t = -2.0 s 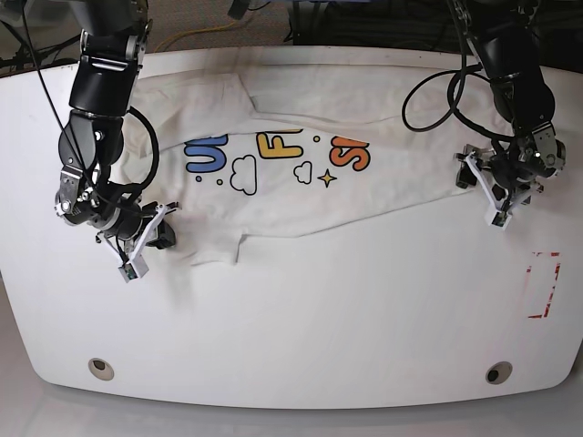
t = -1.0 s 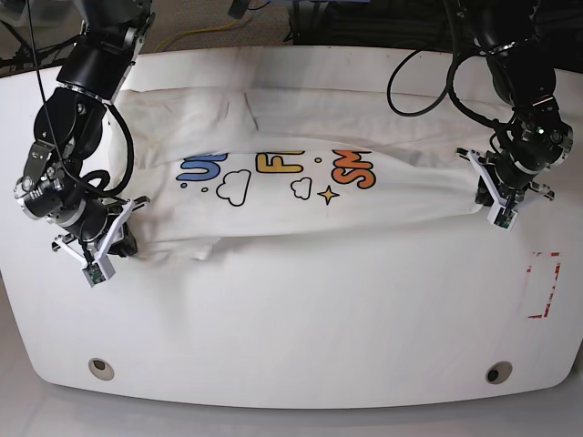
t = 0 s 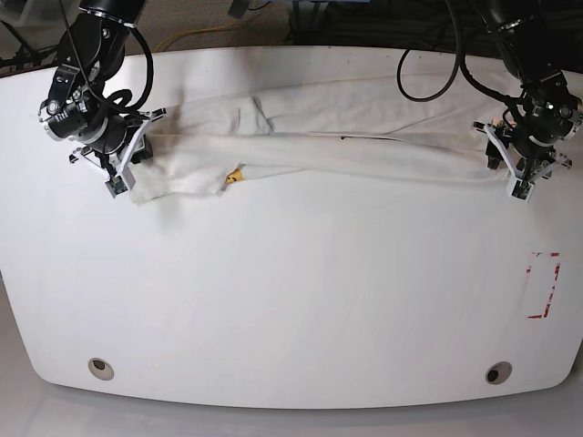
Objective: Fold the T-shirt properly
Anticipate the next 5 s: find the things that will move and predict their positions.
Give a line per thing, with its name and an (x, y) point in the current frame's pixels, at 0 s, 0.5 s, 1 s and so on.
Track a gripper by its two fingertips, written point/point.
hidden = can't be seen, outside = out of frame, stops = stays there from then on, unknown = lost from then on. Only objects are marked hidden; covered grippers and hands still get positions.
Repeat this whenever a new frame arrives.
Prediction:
robot's left gripper: (515, 182)/(494, 174) (522, 199)/(498, 188) (511, 193)/(480, 185) (497, 190)/(496, 190) (514, 170)/(512, 169) (503, 131)/(480, 119) (546, 173)/(519, 164) (540, 175)/(515, 169) (514, 153)/(489, 145) (506, 147)/(491, 141) (492, 148)/(485, 145)
robot's right gripper: (148, 155)/(141, 158) (160, 143)/(134, 153) (165, 144)/(138, 154) (165, 145)/(138, 155) (165, 141)/(138, 151) (171, 139)/(144, 149) stops

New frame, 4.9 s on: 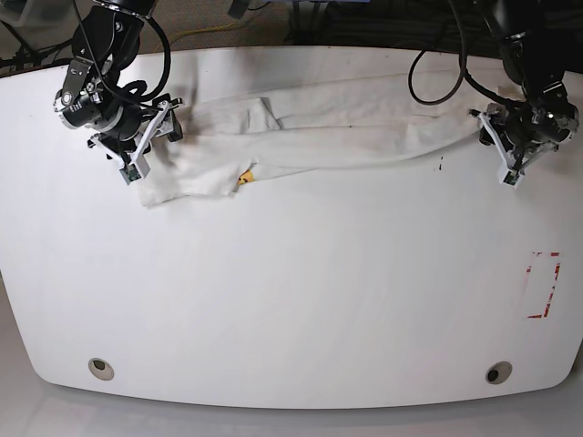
white printed T-shirt: (326, 129) (328, 130) (345, 138) (355, 148) (366, 163) (361, 154) (359, 152) (362, 152) (366, 152) (354, 159) (324, 160)
robot's left gripper: (500, 149)/(483, 143) (497, 156)/(496, 155) (516, 209)/(515, 209) (531, 247)/(530, 247) (546, 267)/(545, 267) (555, 198)/(554, 198) (556, 177)/(554, 176) (563, 178)/(546, 172) (530, 182)/(513, 177) (527, 164)/(510, 158) (536, 168)/(519, 164)
robot's right gripper: (176, 139)/(149, 148) (176, 139)/(149, 148) (176, 139)/(149, 148) (176, 139)/(149, 148) (176, 139)/(149, 148) (174, 147)/(146, 157) (169, 150)/(140, 159) (192, 161)/(165, 172) (223, 162)/(198, 172) (208, 166)/(184, 174) (161, 168)/(137, 173)

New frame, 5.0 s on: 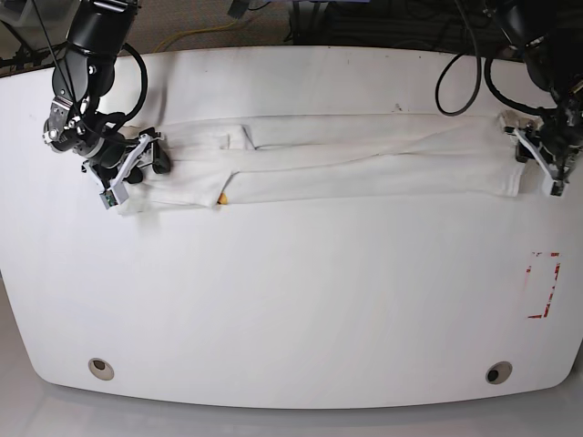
white printed T-shirt: (324, 160) (322, 158) (323, 158) (324, 158) (313, 163) (300, 168) (291, 171) (287, 171) (281, 168) (276, 168) (272, 168)
robot's left gripper: (536, 168)/(519, 164) (549, 162)/(519, 161) (531, 163)/(505, 167) (510, 163)/(497, 163) (504, 164)/(501, 163) (440, 190)/(435, 188) (353, 200)/(349, 198) (327, 209)/(306, 192) (379, 232)/(352, 213) (419, 180)/(395, 165) (420, 178)/(396, 164)
robot's right gripper: (161, 168)/(137, 173) (166, 169)/(142, 173) (168, 169)/(144, 174) (170, 170)/(146, 175) (171, 170)/(147, 174) (171, 170)/(147, 175) (180, 172)/(156, 175) (182, 172)/(158, 176) (166, 177)/(140, 182) (119, 165)/(88, 155) (161, 170)/(133, 160)

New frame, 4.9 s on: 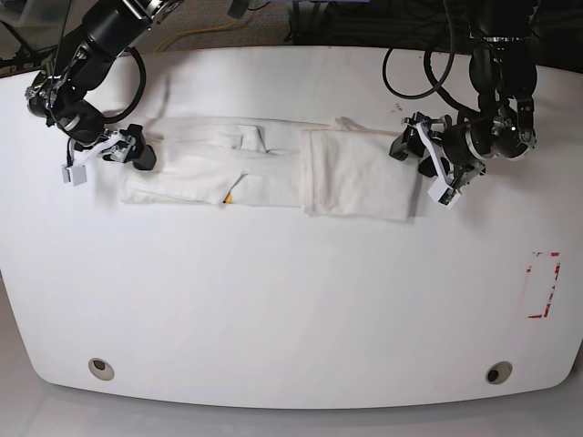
white printed T-shirt: (272, 168) (272, 168) (275, 179) (283, 188) (306, 191) (313, 188) (316, 189) (318, 191) (318, 191) (316, 188) (342, 186)
robot's left gripper: (419, 177)/(395, 164) (407, 176)/(383, 163) (381, 172)/(358, 160) (369, 166)/(351, 155) (368, 167)/(350, 155) (367, 166)/(349, 155) (408, 196)/(388, 185) (448, 235)/(426, 219) (344, 210)/(325, 188) (372, 185)/(355, 167) (404, 234)/(387, 219)
robot's right gripper: (148, 166)/(121, 155) (171, 167)/(160, 163) (162, 193)/(159, 194) (225, 210)/(222, 212) (294, 209)/(291, 210) (340, 191)/(306, 208) (319, 185)/(276, 209) (279, 215)/(251, 225) (251, 250)/(236, 252) (260, 214)/(246, 217) (277, 157)/(264, 165)

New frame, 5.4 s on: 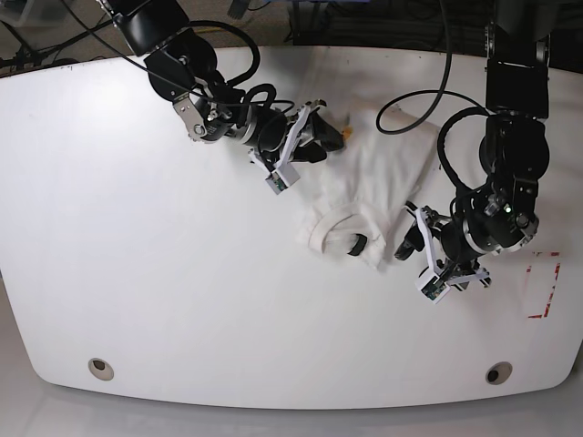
white printed T-shirt: (369, 185) (367, 187) (408, 193) (523, 181) (557, 171) (567, 162) stops
robot's left gripper: (415, 274)/(396, 257) (376, 224)/(345, 198) (399, 203)/(369, 186) (541, 186)/(513, 176) outside/(561, 179) (554, 233)/(517, 226) (466, 160)/(432, 157) (445, 31)/(410, 30) outside outside outside
robot's right gripper: (336, 150)/(322, 158) (282, 175)/(266, 182) (254, 191)/(240, 197) (256, 187)/(242, 192) (252, 171)/(236, 178) (198, 210)/(179, 216) (152, 163)/(133, 165) (154, 55)/(135, 58) outside outside (212, 14)/(198, 14)

